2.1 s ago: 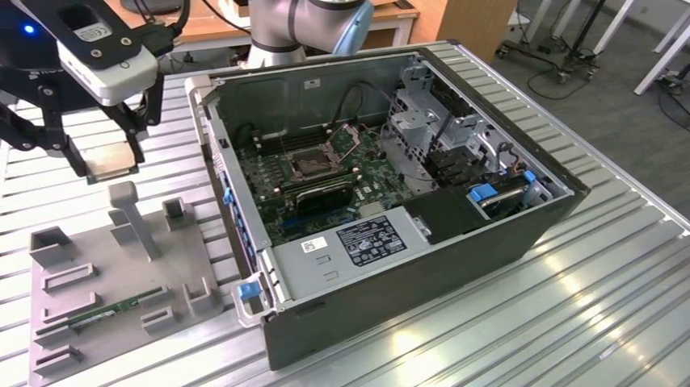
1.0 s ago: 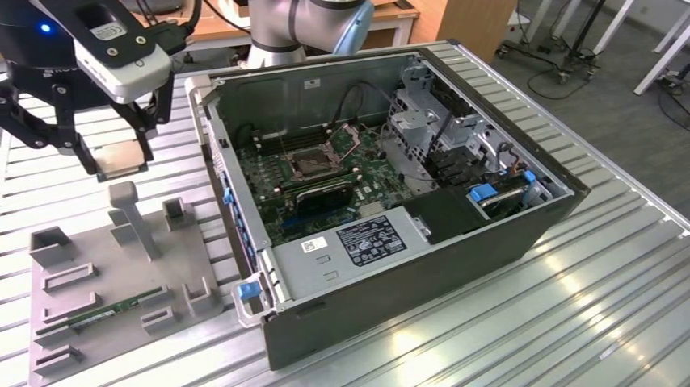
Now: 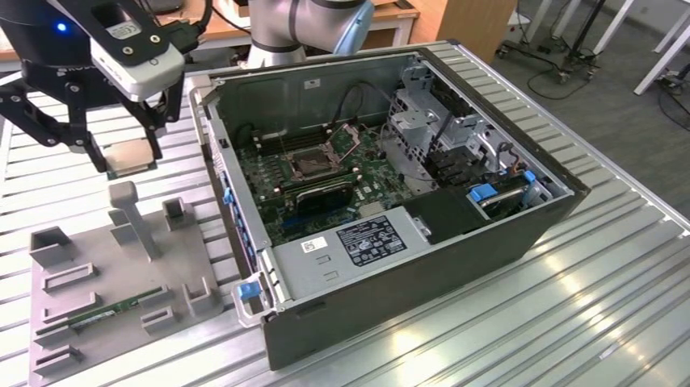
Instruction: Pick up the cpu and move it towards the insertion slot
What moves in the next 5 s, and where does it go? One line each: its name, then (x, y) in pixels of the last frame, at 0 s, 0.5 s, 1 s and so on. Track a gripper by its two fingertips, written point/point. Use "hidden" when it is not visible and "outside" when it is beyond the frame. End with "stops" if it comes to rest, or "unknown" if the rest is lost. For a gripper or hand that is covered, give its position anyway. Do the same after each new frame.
square silver CPU chip: (129, 158) (135, 157) (141, 155) (148, 154) (154, 153) (156, 153) (158, 152) (162, 151) (165, 151) (169, 150) (173, 149)
black two-finger gripper: (102, 172)/(158, 159) (109, 171)/(164, 158) (115, 169)/(170, 156) (122, 168)/(176, 155) (128, 167)/(182, 154) (130, 167)/(184, 154) (133, 166)/(186, 153) (136, 165)/(189, 153) (140, 164)/(193, 152) (144, 163)/(196, 151) (148, 162)/(200, 150)

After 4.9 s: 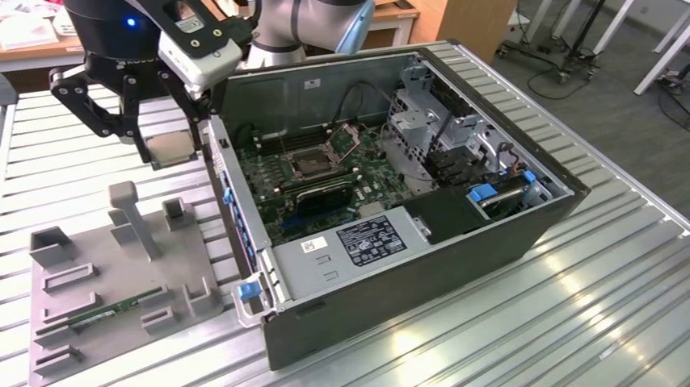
square silver CPU chip: (171, 149) (177, 148) (183, 146) (189, 145) (195, 144) (201, 143) (207, 141) (211, 141) stops
black two-finger gripper: (147, 162)/(198, 151) (153, 161)/(204, 149) (160, 160)/(210, 147) (166, 159)/(216, 146) (172, 157)/(222, 145) (178, 156)/(227, 144) (184, 154)/(233, 142) (190, 154)/(237, 142) stops

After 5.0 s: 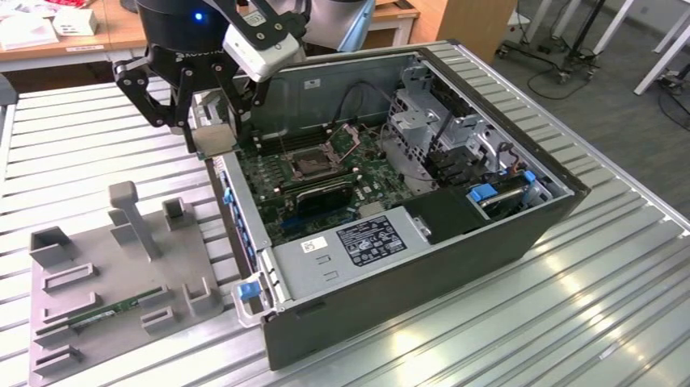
square silver CPU chip: (213, 140) (216, 139) (218, 139) (220, 138) (222, 138) (225, 137) (227, 137) (230, 136) stops
black two-finger gripper: (192, 153)/(239, 141) (194, 152)/(241, 140) (196, 151)/(243, 140) (198, 151)/(245, 139) (201, 150)/(247, 139) (204, 149)/(250, 138) (207, 148)/(253, 138) (209, 148)/(255, 137) stops

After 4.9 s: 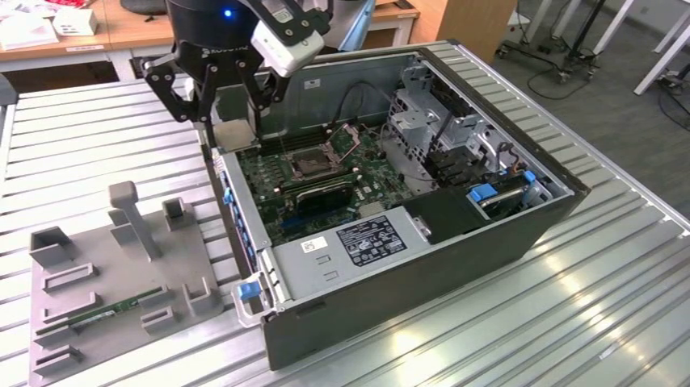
square silver CPU chip: (234, 135) (237, 135) (239, 135) (245, 133) (253, 132) (260, 130) (268, 128) (276, 127) stops
black two-finger gripper: (212, 147)/(259, 137) (216, 147)/(261, 136) (219, 146)/(264, 136) (225, 145)/(270, 134) (233, 143)/(277, 133) (241, 142)/(285, 131) (249, 140)/(292, 130) (256, 139)/(298, 128) (259, 138)/(301, 128) stops

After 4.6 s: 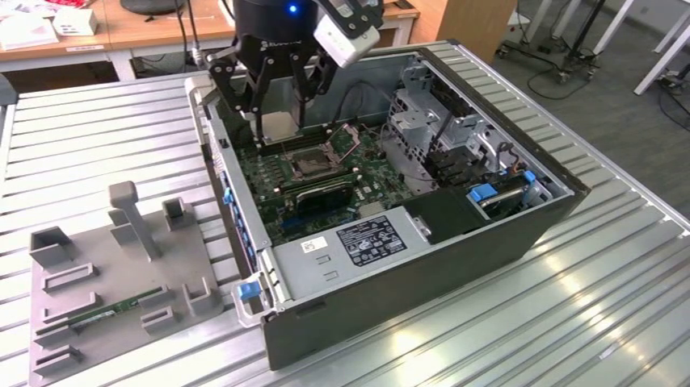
square silver CPU chip: (279, 127) (281, 126) (284, 125) (286, 125) (288, 125) (291, 124) (293, 124) (295, 123) stops
black two-finger gripper: (260, 138)/(302, 127) (263, 137)/(304, 126) (265, 137)/(306, 126) (268, 136)/(308, 125) (270, 136)/(310, 125) (272, 135)/(312, 124) (274, 135)/(314, 124) (276, 135)/(316, 124) stops

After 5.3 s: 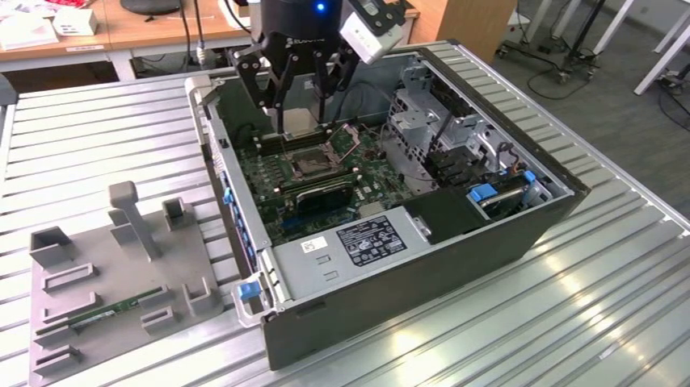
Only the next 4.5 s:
square silver CPU chip: (299, 123) (305, 121) (312, 120) (318, 119) (323, 118) (324, 118) (325, 117) (322, 116) stops
black two-finger gripper: (280, 133)/(320, 123) (287, 132)/(327, 121) (295, 130)/(334, 121) (301, 130)/(340, 119) (305, 129)/(344, 118) (306, 128)/(345, 118) (307, 128)/(346, 117) (306, 127)/(344, 117) stops

